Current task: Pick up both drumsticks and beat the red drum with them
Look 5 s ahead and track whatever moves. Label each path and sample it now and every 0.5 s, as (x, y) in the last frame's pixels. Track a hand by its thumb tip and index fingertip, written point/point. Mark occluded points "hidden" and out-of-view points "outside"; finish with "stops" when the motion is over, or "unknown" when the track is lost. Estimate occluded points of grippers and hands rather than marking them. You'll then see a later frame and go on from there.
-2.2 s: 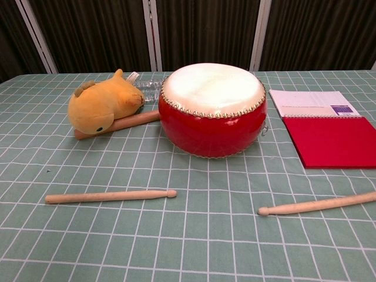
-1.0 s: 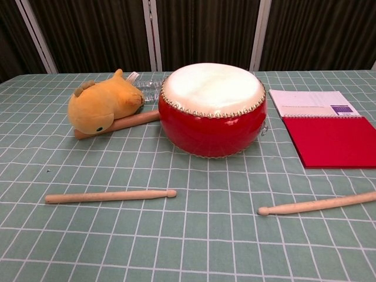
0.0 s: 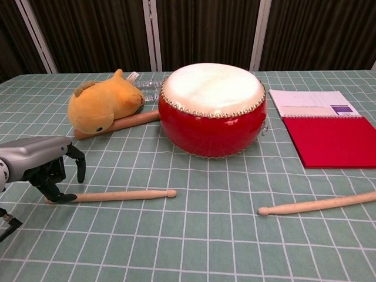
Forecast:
wooden drumstick: (111, 196) (111, 196) (109, 181) (87, 136) (42, 103) (38, 101) (37, 102) (37, 102) (36, 102) (36, 102) (48, 85)
wooden drumstick: (325, 204) (325, 204) (325, 204) (325, 204) (325, 204) (325, 204) (325, 204) (325, 204) (326, 202) (326, 190) (342, 140)
left robot hand: (76, 197)/(81, 182) (80, 203)/(83, 191) (78, 191)/(78, 182) (51, 148)/(50, 138) (3, 116)/(2, 106) (0, 115)/(0, 105) (0, 116)/(0, 106) (0, 116)/(0, 106) (0, 117)/(0, 106) (0, 117)/(0, 107) (11, 99)/(10, 88)
right robot hand: outside outside outside outside outside outside (371, 203)/(365, 183) (362, 206)/(356, 189) (359, 207)/(357, 195) (366, 198)/(365, 188) (375, 184)/(374, 174)

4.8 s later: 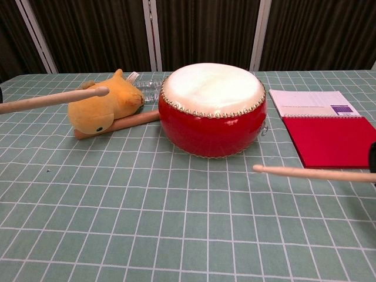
wooden drumstick: (36, 103) (65, 58) (106, 21) (123, 0) (115, 0) (116, 0) (149, 6) (168, 54) (155, 69) hidden hidden
wooden drumstick: (325, 175) (367, 88) (354, 51) (332, 19) (314, 69) (314, 75) (339, 49) (365, 36) (367, 36) (338, 22) (299, 22)
left robot hand: (0, 118)/(0, 107) (27, 70)/(26, 59) (76, 31)/(75, 18) (93, 5)/(91, 0) (83, 7)/(82, 0) (84, 9)/(83, 0) (117, 17)/(116, 5) (139, 58)/(143, 46) (127, 71)/(132, 60) outside outside
right robot hand: (375, 184)/(374, 174) outside outside (366, 41)/(371, 28) (346, 82)/(348, 72) (347, 81)/(349, 70) outside outside outside (370, 33)/(373, 20) (336, 35)/(338, 20)

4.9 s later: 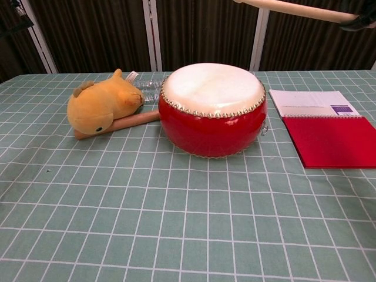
wooden drumstick: hidden hidden hidden hidden (162, 66) (151, 44) hidden hidden hidden hidden (74, 52)
wooden drumstick: (305, 11) (274, 65) (290, 76) (332, 44) (354, 55) (353, 48) (339, 19) (309, 27) (283, 74) (305, 67) (361, 73)
left robot hand: outside outside outside (122, 12)/(123, 10) (133, 70)/(139, 58) (123, 48)/(129, 34) outside outside outside (59, 0)/(58, 0) (50, 58)/(49, 47)
right robot hand: (341, 27)/(344, 12) (317, 65)/(315, 53) (330, 72)/(325, 61) (372, 45)/(371, 32) outside outside outside (344, 46)/(348, 31) (321, 80)/(322, 68) (344, 71)/(343, 58) outside

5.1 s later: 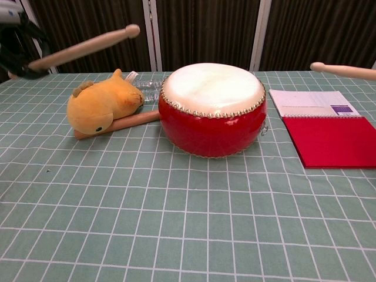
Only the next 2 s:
wooden drumstick: (74, 52) (106, 122) (122, 159) (125, 177) (125, 182)
wooden drumstick: (374, 75) (375, 137) (375, 173) (364, 174) (358, 171)
left robot hand: (48, 73)/(46, 58) (78, 136)/(78, 123) (88, 160)/(92, 148) (76, 175)/(92, 144) (37, 162)/(57, 111)

